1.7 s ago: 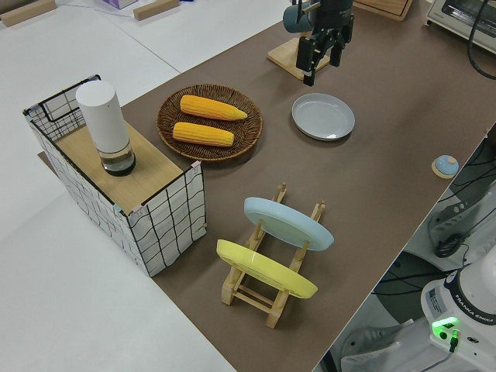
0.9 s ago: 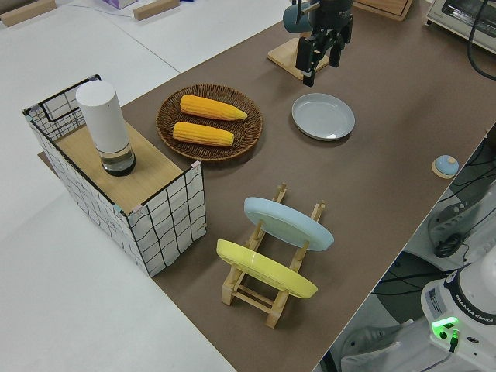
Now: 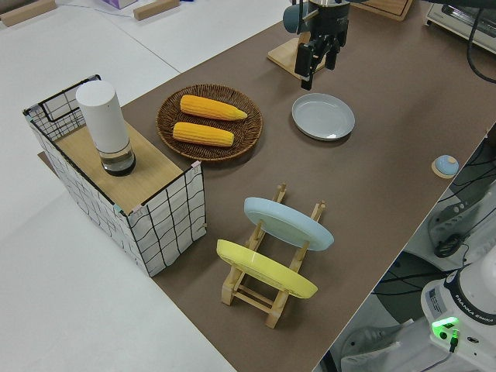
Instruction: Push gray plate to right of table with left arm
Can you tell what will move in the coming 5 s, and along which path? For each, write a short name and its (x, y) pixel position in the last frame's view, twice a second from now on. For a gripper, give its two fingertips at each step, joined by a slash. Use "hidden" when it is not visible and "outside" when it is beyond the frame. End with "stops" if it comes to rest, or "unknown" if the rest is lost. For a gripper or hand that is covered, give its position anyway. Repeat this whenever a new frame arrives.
gray plate: (323, 117) (323, 117) (323, 117) (323, 117) (323, 117) (324, 118) (326, 119) (329, 119) (338, 114) (346, 110) (358, 104)
black robot gripper: (306, 88)/(329, 68) (308, 112)/(326, 91) (309, 126)/(325, 104) (311, 138)/(324, 116) (312, 148)/(323, 127) (313, 146)/(321, 131) (314, 143)/(318, 136) (319, 140)/(321, 137) (330, 135)/(331, 132) (341, 131)/(342, 128) (355, 125)/(357, 122)

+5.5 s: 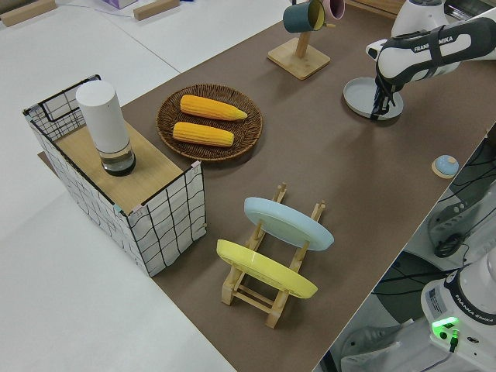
gray plate: (374, 98) (384, 90) (394, 82) (399, 78) (404, 74) (409, 70) stops
black robot gripper: (374, 119)/(375, 116) (388, 111)/(389, 108) (401, 102)/(401, 99) (407, 98)/(407, 95) (413, 93)/(413, 90) (419, 89)/(418, 86) (420, 94)/(415, 84) (419, 94)/(412, 79) (411, 78)/(408, 64) (403, 62)/(404, 48) (374, 57)/(383, 42)

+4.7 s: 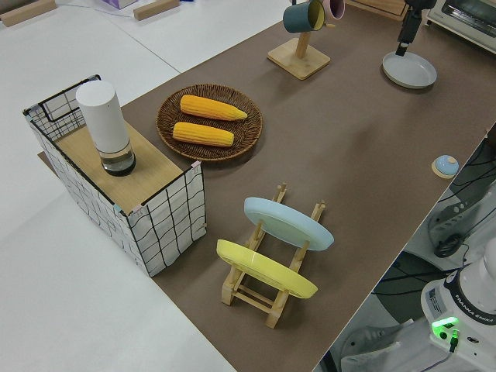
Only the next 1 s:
black robot gripper: (399, 55)/(402, 41) (353, 59)/(367, 44) (306, 63)/(332, 46)

